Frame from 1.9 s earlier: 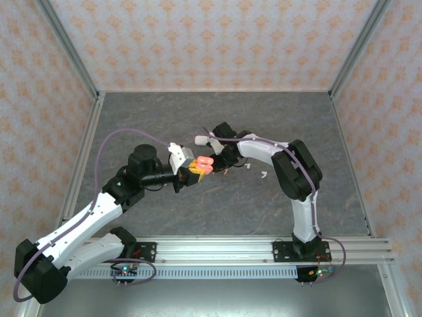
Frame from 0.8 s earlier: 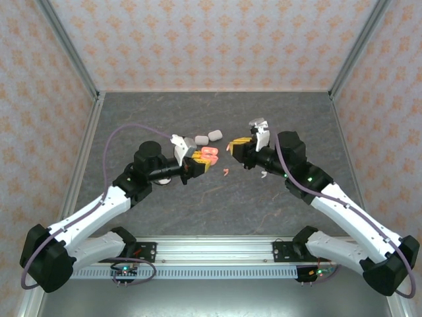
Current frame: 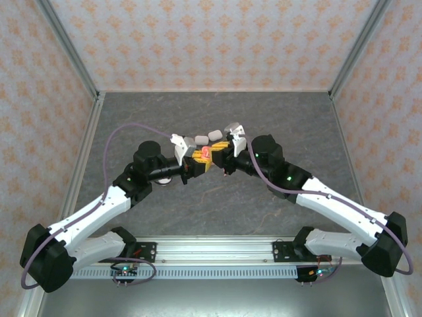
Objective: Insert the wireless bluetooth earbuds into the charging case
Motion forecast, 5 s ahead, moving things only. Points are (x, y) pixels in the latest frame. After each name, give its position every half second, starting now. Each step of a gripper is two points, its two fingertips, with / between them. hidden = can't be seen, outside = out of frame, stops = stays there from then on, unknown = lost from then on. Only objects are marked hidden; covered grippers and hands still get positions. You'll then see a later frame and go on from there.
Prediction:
pink earbud: (208, 153) (206, 153) hidden hidden (202, 157) (201, 157) stops
robot's right gripper: (210, 149)/(213, 147) (208, 151)/(211, 149) (203, 157)/(209, 151) (226, 138)/(238, 133) (243, 150)/(256, 150) (235, 165)/(249, 167) (224, 168)/(234, 168) (222, 169)/(230, 169) stops

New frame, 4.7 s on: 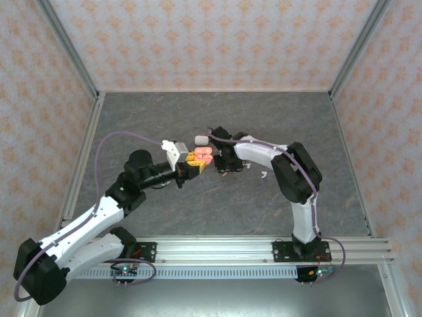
pink earbud: (199, 156) (197, 159) (198, 160) (202, 158) (206, 157) stops
pink earbud: (225, 173) hidden hidden hidden hidden hidden (213, 155) (212, 157) (213, 157) (214, 157) hidden
robot's left gripper: (203, 158)/(205, 162) (201, 158)/(203, 162) (200, 161)/(202, 165) (205, 160)/(207, 163) (210, 160)/(212, 163) (210, 160)/(212, 163) (210, 161)/(212, 164) stops
robot's right gripper: (223, 170)/(227, 169) (225, 168)/(229, 167) (231, 150)/(235, 149) (232, 140)/(235, 138) (219, 145)/(222, 143) (216, 148)/(219, 145) (216, 151)/(219, 148) (216, 154)/(219, 150) (213, 156)/(220, 150) (218, 145)/(231, 135) (211, 155)/(222, 147)

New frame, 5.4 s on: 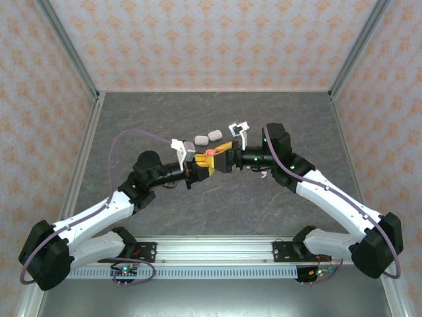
pink charging case: (212, 157) (213, 158) (213, 156) (211, 152) (206, 155) (204, 159) stops
white charging case: (164, 178) (164, 178) (164, 178) (164, 178) (164, 178) (164, 178) (164, 178) (164, 178) (164, 178) (164, 179) (173, 180)
robot's left gripper: (214, 160)/(216, 164) (215, 160)/(216, 164) (215, 157)/(217, 161) (209, 153)/(212, 154) (205, 155)/(208, 155) (204, 159)/(207, 159) (195, 160)/(204, 160) (171, 140)/(183, 138) (140, 147)/(151, 140) (134, 148)/(144, 140) (130, 149)/(141, 140)
robot's right gripper: (207, 159)/(214, 151) (213, 159)/(220, 149) (221, 152)/(234, 145) (238, 145)/(259, 144) (238, 145)/(260, 145) (238, 145)/(260, 145) (237, 147)/(260, 147) (210, 165)/(233, 159) (167, 183)/(188, 172) (155, 183)/(174, 171) (158, 183)/(170, 174)

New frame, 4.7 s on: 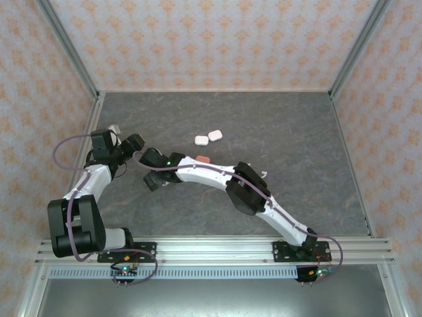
white charging case: (164, 179) (179, 180) (194, 181) (213, 181) hidden hidden hidden hidden (216, 176) hidden hidden
robot's left gripper: (130, 149)/(141, 140) (130, 149)/(141, 140) (134, 151)/(145, 143) (162, 152)/(174, 146) stops
robot's right gripper: (153, 182)/(170, 170) (160, 182)/(170, 176) (189, 179)/(197, 175) (220, 178)/(229, 176) (218, 183)/(228, 180) (216, 188)/(228, 185) (206, 192)/(218, 189) (199, 188)/(210, 184) (205, 177)/(220, 164) (206, 186)/(220, 170) (209, 185)/(219, 173)

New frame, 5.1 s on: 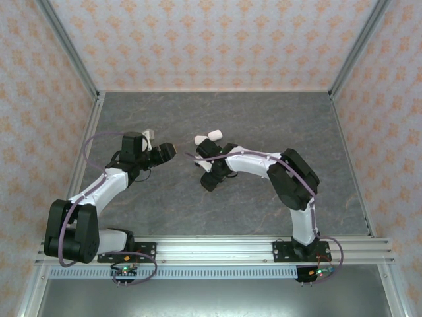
robot's left gripper: (161, 155)/(174, 150) (161, 150)/(174, 146) (178, 148)/(188, 147) (207, 147)/(214, 150) (219, 151)/(223, 153) (222, 154)/(224, 155) (217, 148)/(219, 149) (212, 144)/(214, 146) stops
robot's right gripper: (209, 185)/(219, 174) (216, 182)/(222, 176) (221, 161)/(227, 154) (223, 155)/(229, 147) (223, 157)/(229, 148) (222, 159)/(230, 148) (231, 160)/(248, 143) (225, 149)/(237, 140) (222, 143)/(233, 136) (220, 136)/(231, 129) (223, 131)/(236, 125)

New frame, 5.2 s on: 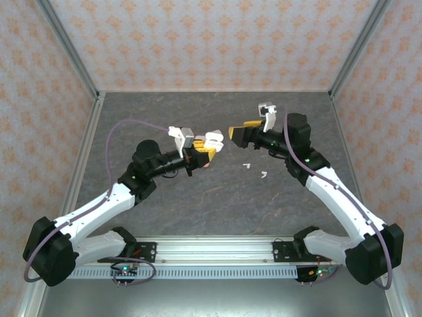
white charging case: (214, 142) (212, 143) (212, 144) (212, 145) (212, 145) (212, 146) (212, 146) (215, 149) (219, 152) stops
white earbud: (247, 166) (247, 166) (247, 166) (247, 166) hidden hidden hidden (241, 151) (233, 148) (227, 148) (222, 149)
robot's left gripper: (213, 146)/(215, 149) (211, 148)/(213, 151) (211, 149)/(213, 152) (211, 149)/(213, 152) (211, 150)/(213, 153) (211, 150)/(213, 153) (211, 150)/(213, 153) (214, 152)/(215, 155) (220, 156)/(222, 159) stops
robot's right gripper: (230, 129)/(244, 125) (246, 148)/(258, 149) (246, 160)/(255, 162) (247, 163)/(254, 165) (247, 163)/(253, 164) (246, 165)/(252, 166) (248, 165)/(252, 165) (247, 145)/(251, 145) (233, 147)/(236, 145) (227, 146)/(230, 143) (224, 147)/(227, 145)

